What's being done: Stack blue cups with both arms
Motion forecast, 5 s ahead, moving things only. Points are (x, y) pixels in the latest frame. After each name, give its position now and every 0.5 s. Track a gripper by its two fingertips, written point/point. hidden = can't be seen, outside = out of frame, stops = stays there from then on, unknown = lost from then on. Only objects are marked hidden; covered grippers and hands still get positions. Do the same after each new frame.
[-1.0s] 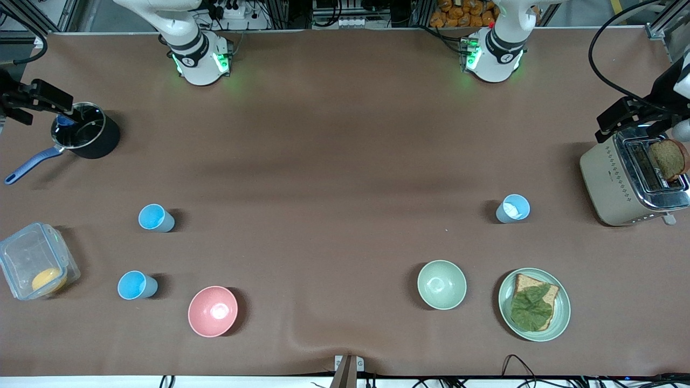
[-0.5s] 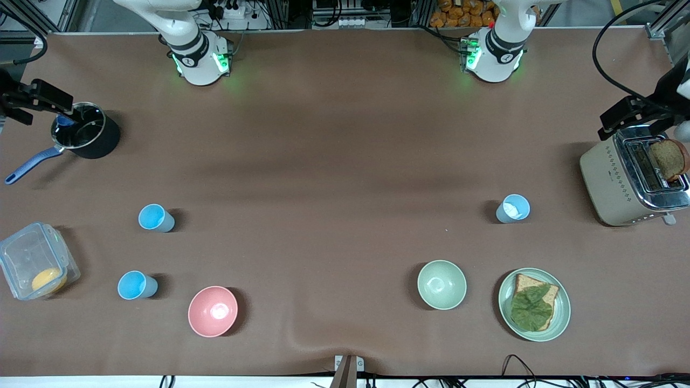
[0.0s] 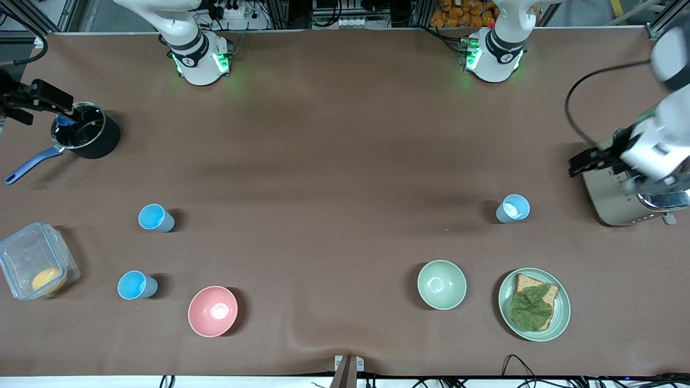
blue cup with white contents: (513, 209) (513, 209) (513, 209) (512, 209) (487, 211) (412, 196) (358, 178) hidden (337, 168) stops
empty blue cup: (156, 218) (156, 218) (156, 218) (156, 218) (156, 218) (156, 218) (157, 218) (157, 218) (172, 212) (224, 194) (299, 169)
robot's left gripper: (570, 176)/(608, 173) (531, 188)/(563, 185) (517, 199)/(539, 198) (515, 206)/(523, 205) (511, 216)/(512, 216) (413, 192)/(414, 192) (351, 167)/(352, 167) (340, 167)/(349, 162) (342, 175)/(369, 158) (445, 186)/(478, 169) (529, 183)/(571, 174)
robot's right gripper: (35, 121)/(79, 118) (34, 121)/(79, 119) (35, 121)/(79, 119) (46, 131)/(88, 129) (82, 161)/(118, 160) (104, 193)/(136, 194) (128, 214)/(156, 215) (137, 215)/(153, 216) (149, 210)/(150, 210) (218, 192)/(219, 192) (297, 163)/(298, 163)

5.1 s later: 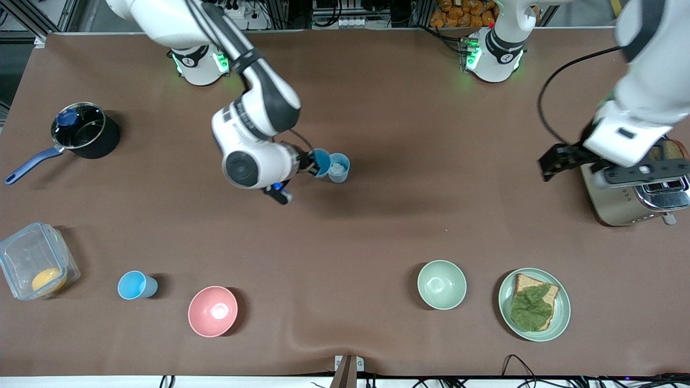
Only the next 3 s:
empty blue cup: (319, 163) (330, 160) (337, 159) stops
robot's left gripper: (546, 178)/(590, 173) (576, 167)/(622, 162) (578, 167)/(625, 162) (576, 166)/(622, 162) (574, 166)/(620, 162) (593, 155)/(641, 149) (600, 153)/(648, 147)
robot's right gripper: (309, 155)/(310, 156) (323, 149)/(324, 150) (328, 148)/(331, 150) (280, 153)/(301, 166) (147, 187)/(180, 192) (82, 165)/(120, 166) (63, 145)/(105, 146)

